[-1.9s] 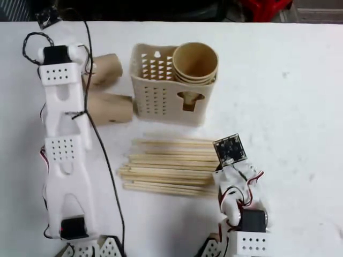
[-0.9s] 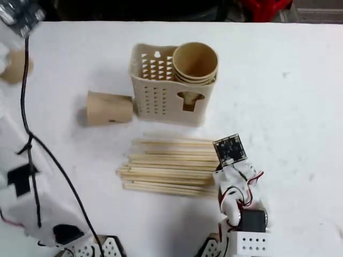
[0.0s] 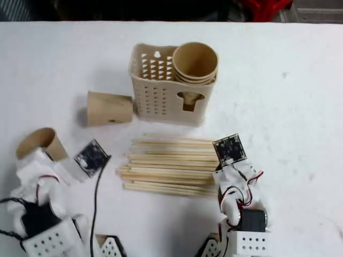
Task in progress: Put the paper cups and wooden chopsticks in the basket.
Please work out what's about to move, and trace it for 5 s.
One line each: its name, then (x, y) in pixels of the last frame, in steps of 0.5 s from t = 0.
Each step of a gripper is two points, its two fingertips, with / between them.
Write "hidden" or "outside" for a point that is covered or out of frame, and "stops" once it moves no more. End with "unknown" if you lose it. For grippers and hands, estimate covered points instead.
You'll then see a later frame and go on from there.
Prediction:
brown paper cup: (43, 148) (51, 163) (34, 143) (98, 65) (167, 41) (187, 50) (193, 60) (194, 63) stops
left gripper: (47, 154)/(53, 158) (55, 171)/(61, 175) (43, 154)/(49, 158) (108, 76)/(113, 80) (174, 52)/(179, 56) (191, 59)/(196, 64) (186, 50)/(204, 59) (175, 39)/(199, 51) (114, 48)/(141, 54) (78, 86)/(102, 88) (78, 106)/(100, 107)

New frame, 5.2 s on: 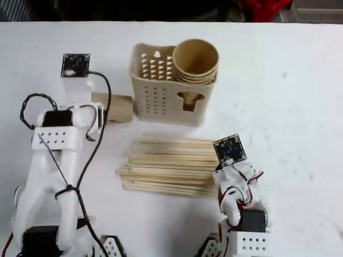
left gripper: (81, 111)/(102, 112) (81, 114)/(102, 112) (85, 116)/(103, 115) stops

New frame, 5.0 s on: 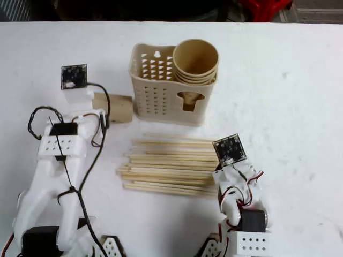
brown paper cup: (109, 109) (109, 109) (106, 108) (91, 109) (73, 113) (70, 114) (62, 115) (71, 113) (73, 113) (73, 114) (54, 117)
left gripper: (85, 117)/(103, 115) (72, 103)/(94, 101) (71, 103)/(90, 99) (58, 114)/(73, 107) (36, 114)/(55, 106) (32, 107)/(55, 101) (24, 121)/(43, 115) (5, 137)/(13, 129) (20, 114)/(40, 107) (41, 114)/(62, 109) (17, 130)/(36, 122)

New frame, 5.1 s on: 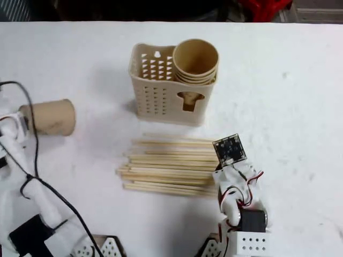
brown paper cup: (49, 118) (31, 129) (24, 134) (17, 139) (12, 146) (6, 152) (5, 150) (24, 111) (74, 77) (170, 49) (203, 46)
left gripper: (11, 134)/(29, 125) (0, 145)/(5, 135) (7, 134)/(19, 126) (14, 124)/(34, 117) outside outside outside outside (55, 70)/(62, 68) (151, 44)/(158, 46) (180, 40)/(191, 42)

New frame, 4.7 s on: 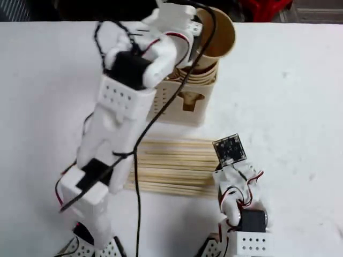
brown paper cup: (208, 38) (199, 51) (194, 59) stops
left gripper: (189, 34)/(196, 36) (175, 44)/(187, 46) (136, 60)/(155, 63) (62, 88)/(86, 90) (76, 135)/(92, 136) (84, 157)/(96, 157) (85, 164)/(96, 165) (86, 172)/(96, 173) (87, 175)/(95, 176) stops

